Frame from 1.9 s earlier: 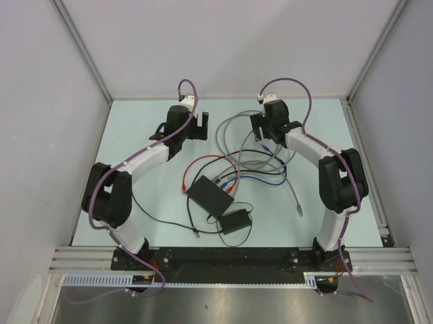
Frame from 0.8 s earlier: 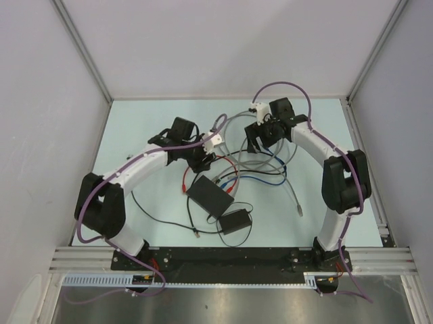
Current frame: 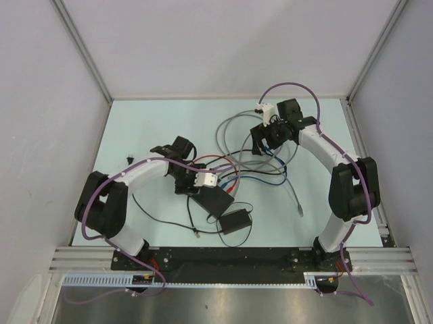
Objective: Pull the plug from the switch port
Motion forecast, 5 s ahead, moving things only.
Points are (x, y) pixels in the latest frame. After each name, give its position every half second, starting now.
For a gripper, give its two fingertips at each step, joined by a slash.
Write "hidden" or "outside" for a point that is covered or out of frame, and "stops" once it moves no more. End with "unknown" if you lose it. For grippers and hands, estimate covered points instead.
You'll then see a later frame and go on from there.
black network switch: (210, 196) (210, 196) (222, 180) (233, 165) (237, 159) (237, 159) (236, 155) (237, 147) stops
grey ethernet cable: (256, 153) (256, 153) (269, 148) (284, 143) (295, 137) (298, 136) (298, 135) stops
red ethernet cable: (211, 169) (211, 169) (227, 156) (241, 144) (246, 139) (246, 139) (246, 136) (249, 131) stops
blue ethernet cable: (262, 172) (262, 172) (275, 166) (287, 159) (290, 157) (290, 157) (290, 155) (291, 152) stops
black ethernet cable: (231, 173) (231, 173) (245, 163) (257, 153) (260, 148) (260, 148) (260, 145) (261, 140) stops
robot's left gripper: (194, 180)/(191, 194) (192, 179)/(188, 193) (199, 176)/(197, 188) (215, 143)/(216, 155) (204, 121)/(212, 131) (191, 151)/(201, 153) (191, 150)/(200, 151) (195, 141)/(204, 141) (209, 117)/(218, 117) (212, 136)/(220, 135) (217, 145)/(222, 144)
robot's right gripper: (253, 153)/(266, 144) (253, 153)/(267, 145) (256, 153)/(270, 144) (263, 149)/(278, 142) (255, 152)/(269, 143) (239, 171)/(248, 155) (239, 173)/(244, 155) (237, 159)/(247, 144) (253, 111)/(253, 111) (237, 141)/(237, 141) (237, 146)/(237, 146)

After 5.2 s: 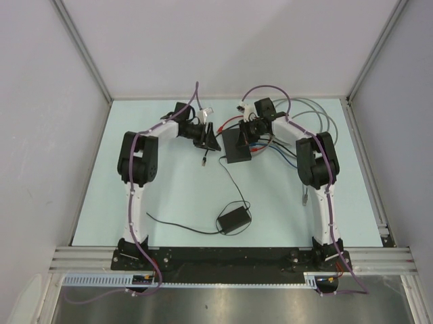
black network switch: (237, 145) (237, 145) (237, 145) (237, 145) (237, 145) (237, 145) (237, 145) (237, 145) (236, 146) (235, 148) (228, 151)
robot's left gripper: (216, 150)/(221, 149) (222, 153)/(226, 153) (223, 155)/(226, 155) (223, 157)/(226, 157) (225, 158)/(225, 158) (225, 158)/(225, 158) (225, 158)/(225, 158) (225, 158)/(225, 158) (225, 158)/(225, 158) (224, 160)/(224, 160) (214, 165)/(214, 165)

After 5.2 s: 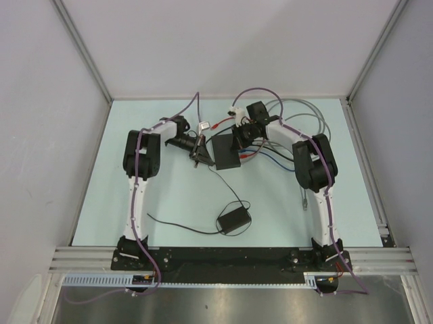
robot's left gripper: (213, 164)/(213, 164) (215, 164)/(215, 164) (220, 162)/(220, 162) (213, 165)/(213, 165) (214, 165)/(214, 165) (222, 161)/(222, 161) (219, 161)/(219, 161) (216, 165)/(216, 165) (212, 169)/(212, 169) (197, 162)/(203, 164) (206, 159)/(211, 167)
robot's right gripper: (232, 150)/(232, 150) (229, 151)/(229, 151) (226, 154)/(226, 154) (228, 154)/(228, 154) (226, 154)/(226, 154) (225, 155)/(225, 155) (225, 153)/(225, 153) (224, 153)/(224, 153) (223, 153)/(223, 153) (223, 153)/(223, 153) (238, 149)/(238, 149)

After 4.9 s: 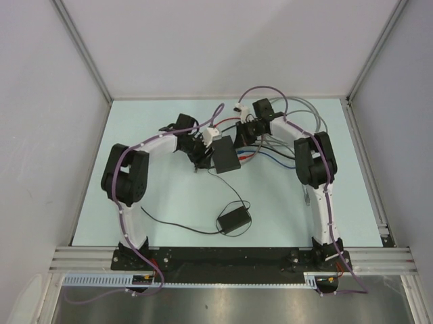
black network switch: (225, 155) (225, 157) (225, 157) (225, 157) (220, 158) (211, 161) (217, 157) (224, 153) (223, 154) (219, 154) (215, 153)
grey ethernet cable: (289, 133) (289, 134) (289, 134) (289, 134) (286, 136) (280, 138) (284, 136) (288, 134) (287, 134) (285, 135) (283, 136)
blue ethernet cable: (282, 153) (283, 155) (283, 155) (283, 155) (279, 157) (272, 160) (276, 157) (281, 153) (280, 153) (277, 154) (275, 155)
black ethernet cable: (252, 144) (253, 145) (253, 145) (253, 145) (250, 146) (244, 146) (248, 144) (252, 142) (251, 142) (249, 142) (247, 142)
robot's left gripper: (205, 159)/(210, 167) (210, 158)/(213, 165) (210, 163)/(213, 169) (211, 169)/(214, 173) (206, 174)/(206, 174) (198, 176)/(198, 176) (210, 170)/(210, 170) (212, 167)/(212, 167) (208, 169)/(208, 169) (201, 167)/(201, 167) (193, 170)/(193, 170)
robot's right gripper: (234, 149)/(234, 149) (241, 152)/(241, 152) (230, 151)/(230, 151) (229, 152)/(229, 152) (229, 152)/(229, 152) (230, 154)/(230, 154) (227, 146)/(227, 146) (224, 152)/(224, 152) (223, 153)/(223, 153) (220, 154)/(220, 154) (219, 153)/(219, 153)

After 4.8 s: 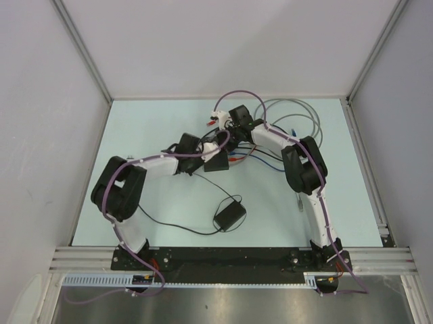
black power adapter with cord: (229, 215) (229, 215) (221, 213) (193, 196) (170, 180) stops
grey ethernet cable: (283, 136) (283, 136) (283, 136) (283, 136) (283, 136) (283, 136) (283, 136) (283, 138) (280, 145) (281, 149) (281, 149)
red ethernet cable: (237, 134) (237, 134) (237, 134) (237, 134) (237, 134) (237, 134) (237, 134) (237, 134) (237, 139) (239, 144) (239, 144)
blue ethernet cable: (275, 155) (275, 155) (275, 155) (275, 155) (275, 155) (275, 155) (275, 155) (275, 155) (275, 163) (277, 168) (277, 168)
black ethernet cable: (247, 142) (247, 142) (247, 142) (247, 142) (247, 142) (247, 142) (247, 142) (247, 142) (247, 146) (249, 151) (249, 151)
robot's left gripper: (194, 166)/(194, 166) (194, 178)/(194, 178) (175, 168)/(175, 168) (126, 119)/(126, 119) (103, 102)/(103, 102) (162, 126)/(175, 144) (198, 143)/(212, 149) (201, 150)/(214, 155) (206, 152)/(214, 157) stops
robot's right gripper: (219, 153)/(219, 153) (220, 153)/(220, 153) (231, 151)/(231, 151) (232, 144)/(232, 144) (235, 140)/(235, 140) (239, 136)/(240, 136) (238, 141)/(243, 139) (239, 147)/(240, 147) (241, 159)/(241, 159) (238, 157)/(244, 155) (235, 151)/(238, 150)

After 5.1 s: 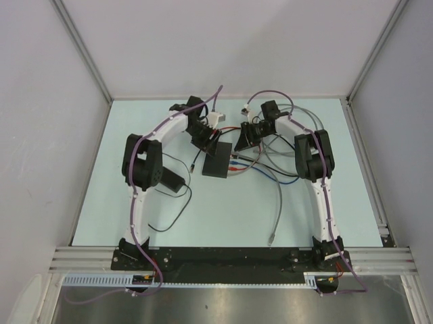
grey ethernet cable: (281, 149) (281, 149) (281, 149) (281, 149) (281, 149) (281, 149) (281, 149) (282, 150) (284, 150) (286, 150) (290, 149)
robot's left gripper: (207, 152)/(215, 157) (215, 154)/(215, 154) (213, 157)/(213, 157) (213, 157)/(213, 157) (214, 157)/(214, 157) (215, 157)/(215, 157) (215, 157)/(215, 157) (216, 158)/(216, 158) (217, 158)/(217, 158) (217, 158)/(217, 158) (211, 158)/(211, 158)
robot's right gripper: (235, 150)/(238, 150) (233, 151)/(235, 151) (232, 153)/(234, 153) (232, 154)/(233, 154) (232, 154)/(233, 154) (233, 154)/(234, 154) (232, 151)/(233, 151) (235, 153)/(236, 153) (244, 156)/(245, 156) (243, 141)/(243, 141) (266, 120)/(266, 120)

